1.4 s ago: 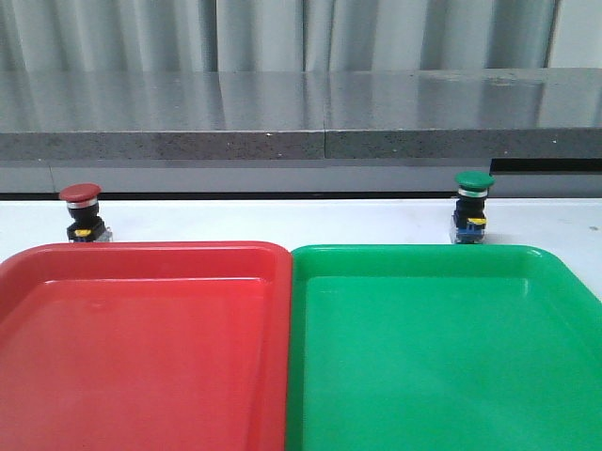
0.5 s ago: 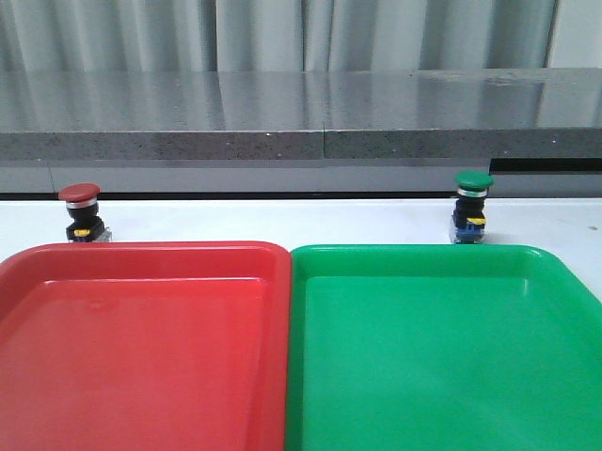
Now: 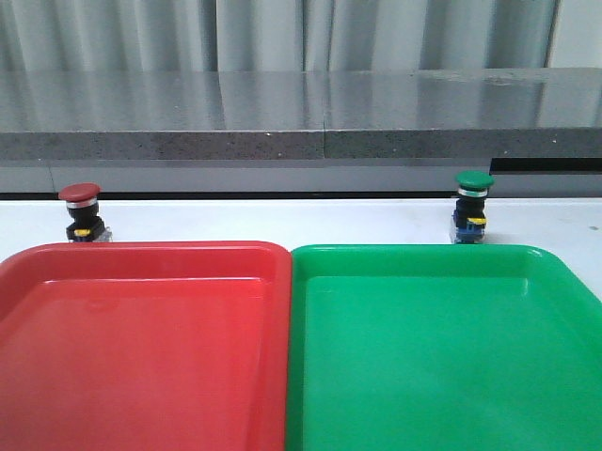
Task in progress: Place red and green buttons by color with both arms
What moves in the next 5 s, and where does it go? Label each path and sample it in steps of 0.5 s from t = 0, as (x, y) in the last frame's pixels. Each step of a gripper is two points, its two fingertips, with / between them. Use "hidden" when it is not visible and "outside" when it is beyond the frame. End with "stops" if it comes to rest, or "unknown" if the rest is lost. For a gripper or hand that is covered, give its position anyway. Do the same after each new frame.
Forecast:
red push button: (85, 215) (85, 215) (85, 215) (85, 215) (85, 215) (85, 215) (84, 164) (81, 154) (84, 236) (87, 290) (91, 297)
left gripper: outside outside outside (20, 144)/(105, 137) (40, 172)/(105, 169) (61, 201)/(104, 200) (60, 152)/(102, 149) (52, 139)/(98, 132) (52, 218)/(101, 212) (55, 272)/(105, 266) (46, 286)/(118, 277)

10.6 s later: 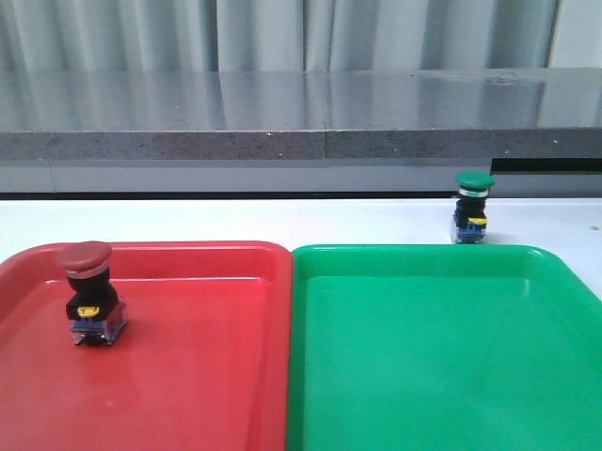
green push button: (471, 208) (471, 208) (471, 208) (471, 208) (470, 208) (464, 187) (465, 175) (454, 241) (461, 285) (464, 294) (465, 292)
right gripper: outside outside outside outside (446, 184)/(494, 189) (445, 163)/(485, 168) (443, 146)/(490, 152) (431, 210)/(483, 216) (439, 255)/(492, 261) (439, 255)/(499, 262) (424, 206)/(520, 221)

